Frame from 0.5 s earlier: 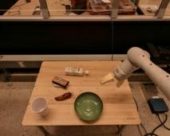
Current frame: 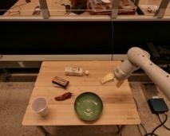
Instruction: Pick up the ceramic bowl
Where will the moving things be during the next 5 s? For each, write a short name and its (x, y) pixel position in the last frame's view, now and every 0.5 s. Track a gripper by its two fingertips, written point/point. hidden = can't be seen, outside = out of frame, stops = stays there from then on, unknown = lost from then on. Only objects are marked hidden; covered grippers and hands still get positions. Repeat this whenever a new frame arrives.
robot's right gripper: (115, 86)/(102, 85) (115, 86)/(102, 85) (115, 86)/(102, 85) (110, 90)/(97, 90) (108, 94)/(94, 96) (106, 96)/(92, 99) (106, 98)/(92, 101) (105, 98)/(92, 101) (104, 98)/(91, 101) (103, 99)/(90, 102) (103, 100)/(90, 103)

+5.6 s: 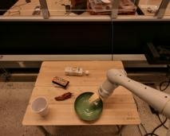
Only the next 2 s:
green ceramic bowl: (88, 107) (88, 107) (88, 107) (86, 106) (85, 102)
robot's right gripper: (102, 101)/(89, 104) (102, 102)/(89, 104) (100, 103)/(91, 104) (98, 102)/(95, 102) (99, 97)/(96, 97)

